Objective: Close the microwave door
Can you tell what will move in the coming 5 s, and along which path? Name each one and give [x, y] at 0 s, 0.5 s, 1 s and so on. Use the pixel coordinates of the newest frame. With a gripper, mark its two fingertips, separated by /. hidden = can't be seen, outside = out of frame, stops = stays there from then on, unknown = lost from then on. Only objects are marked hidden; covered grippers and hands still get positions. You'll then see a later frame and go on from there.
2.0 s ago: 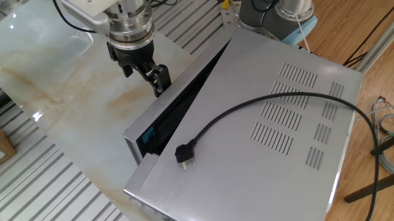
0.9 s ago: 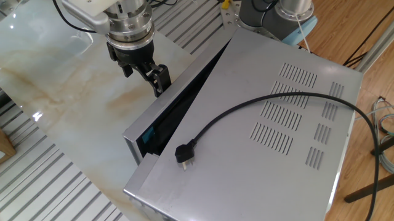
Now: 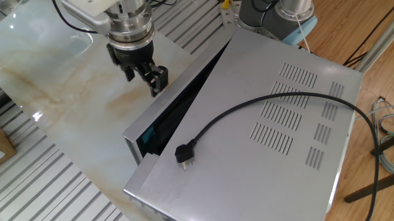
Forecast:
gripper: [152, 92]/[136, 82] [142, 98]/[122, 90] [143, 101]/[121, 95] [141, 102]/[124, 97] [146, 96]/[130, 92] [151, 83]/[136, 80] [152, 82]/[136, 78] [154, 77]/[138, 74] [158, 76]/[141, 73] [159, 77]/[141, 74] [156, 79]/[140, 76]

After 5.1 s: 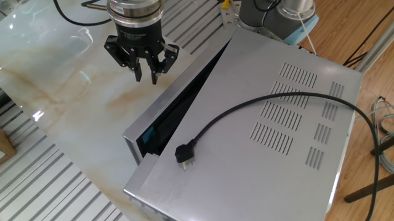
gripper: [156, 79]/[140, 77] [156, 83]/[139, 80] [156, 85]/[140, 83] [157, 85]/[140, 83] [156, 90]/[139, 89] [154, 95]/[140, 94] [157, 100]/[142, 98] [158, 102]/[143, 100] [159, 103]/[144, 101] [158, 104]/[143, 102] [158, 106]/[143, 105]

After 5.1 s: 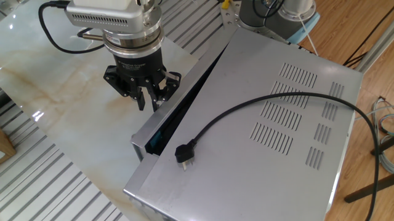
gripper: [158, 107]/[143, 105] [158, 108]/[143, 106] [159, 110]/[144, 108] [159, 113]/[144, 111] [161, 115]/[145, 113] [163, 116]/[145, 114] [163, 115]/[145, 113] [164, 115]/[145, 113] [166, 116]/[146, 114] [168, 118]/[147, 116] [169, 120]/[148, 118]

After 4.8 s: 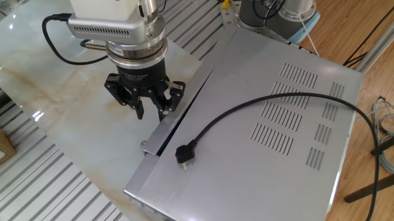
gripper: [169, 119]/[148, 117] [170, 121]/[148, 119] [171, 122]/[148, 120] [171, 124]/[148, 122] [170, 123]/[147, 121] [173, 126]/[149, 124] [175, 128]/[151, 125] [166, 115]/[144, 113] [153, 111]/[152, 111] [143, 99]/[142, 99] [129, 85]/[129, 85]

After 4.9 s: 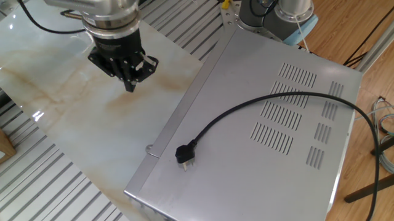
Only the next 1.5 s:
gripper: [132, 87]/[132, 87] [124, 87]/[123, 87] [107, 78]/[106, 78] [104, 74]/[103, 73]

